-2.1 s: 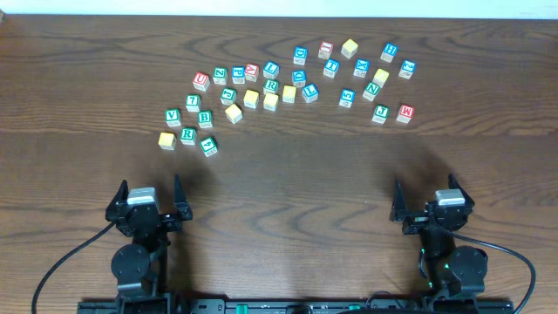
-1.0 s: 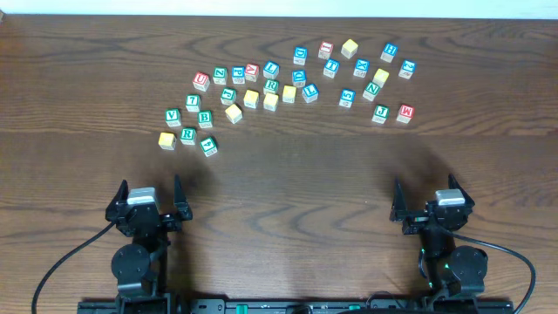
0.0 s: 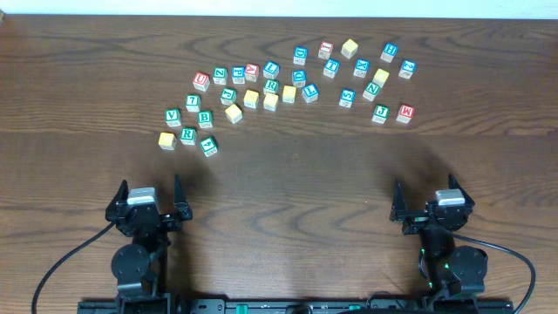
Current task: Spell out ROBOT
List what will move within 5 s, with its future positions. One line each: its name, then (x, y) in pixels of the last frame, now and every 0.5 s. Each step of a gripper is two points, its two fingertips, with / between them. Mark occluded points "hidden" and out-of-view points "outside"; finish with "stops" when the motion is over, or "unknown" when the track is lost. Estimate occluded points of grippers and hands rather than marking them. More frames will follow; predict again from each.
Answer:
robot's left gripper: (128, 182)/(175, 177) (128, 182)/(175, 177) (134, 181)/(180, 178) (142, 145)/(188, 146) (150, 121)/(194, 120) (163, 121)/(202, 119) (171, 132)/(199, 130) (176, 138)/(202, 136) (177, 132)/(201, 130) (179, 133)/(200, 132) (184, 137)/(195, 136)

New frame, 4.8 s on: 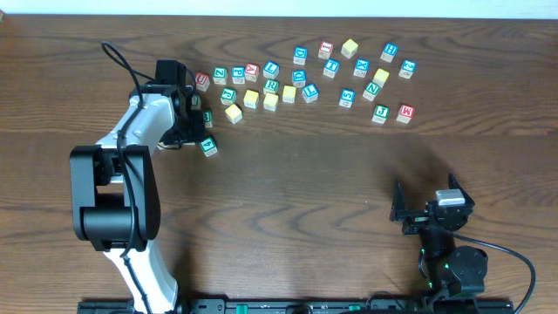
green R block: (188, 136) (188, 135) hidden hidden hidden hidden hidden hidden (278, 147) stops
robot's left gripper: (182, 137)/(197, 136) (184, 137)/(195, 136) (182, 114)/(194, 113) (248, 131)/(260, 131) (274, 155)/(286, 154) (274, 149)/(286, 149) (272, 148)/(286, 147) (270, 148)/(287, 148) (253, 123)/(272, 122) (234, 105)/(254, 103) (240, 61)/(264, 60)

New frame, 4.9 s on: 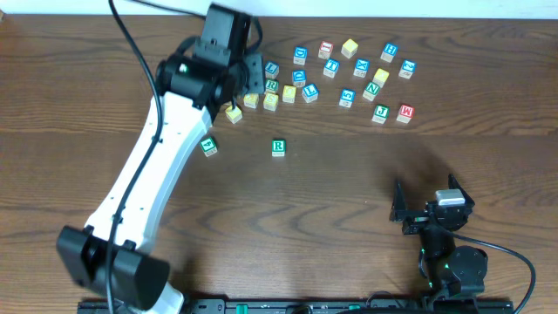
yellow O block: (289, 94) (289, 94) (289, 94) hidden hidden hidden hidden hidden hidden hidden (293, 128)
robot's left gripper: (237, 68)/(259, 67) (263, 84)/(285, 85) (278, 88)/(301, 90) (280, 93)/(303, 95) (279, 87)/(302, 90) (280, 91)/(299, 93) (281, 90)/(298, 92) (283, 92)/(296, 93) (285, 91)/(295, 92) (280, 91)/(290, 92) (293, 126)/(304, 127)

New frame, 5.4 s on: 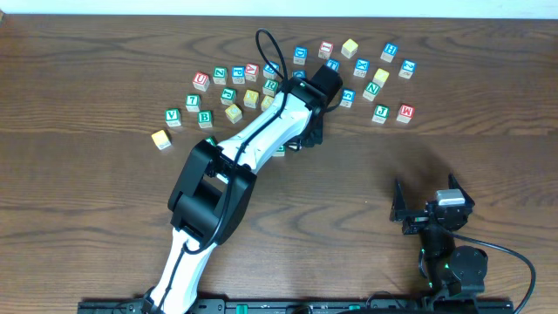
robot's left gripper: (290, 139)/(301, 139) (289, 144)/(299, 144) (287, 144)/(302, 144) (284, 135)/(302, 135) (229, 90)/(249, 86) (179, 110)/(204, 103) (190, 122)/(217, 116) (199, 121)/(222, 117) (200, 118)/(220, 114) (201, 117)/(219, 114) (204, 115)/(217, 113)

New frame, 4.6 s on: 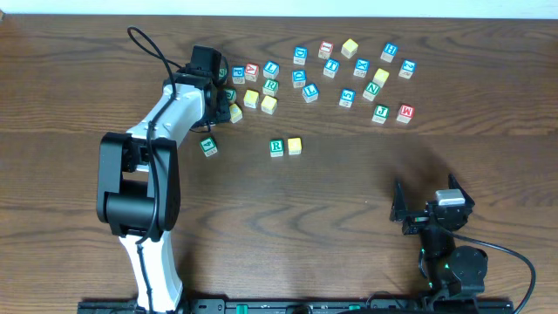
robot's left gripper: (201, 117)/(218, 114) (204, 115)/(216, 113) (205, 115)/(215, 114) (204, 96)/(215, 94) (288, 117)/(300, 118) (313, 141)/(324, 143) (313, 143)/(323, 144) (308, 140)/(319, 140) (306, 141)/(321, 141) (307, 138)/(322, 139) (267, 110)/(285, 110)

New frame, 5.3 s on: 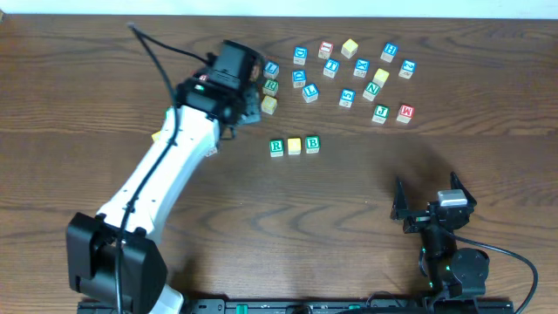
robot's left gripper: (227, 110)/(245, 107) (206, 112)/(233, 106) (198, 114)/(240, 104) stops
robot's right gripper: (401, 178)/(450, 175) (391, 180)/(438, 171) (394, 146)/(442, 137) (394, 111)/(441, 105) (393, 72)/(437, 67) (396, 56)/(426, 65) (387, 60)/(411, 72) (382, 60)/(405, 71) (378, 63)/(401, 73) (377, 75)/(391, 80) (380, 75)/(387, 78)

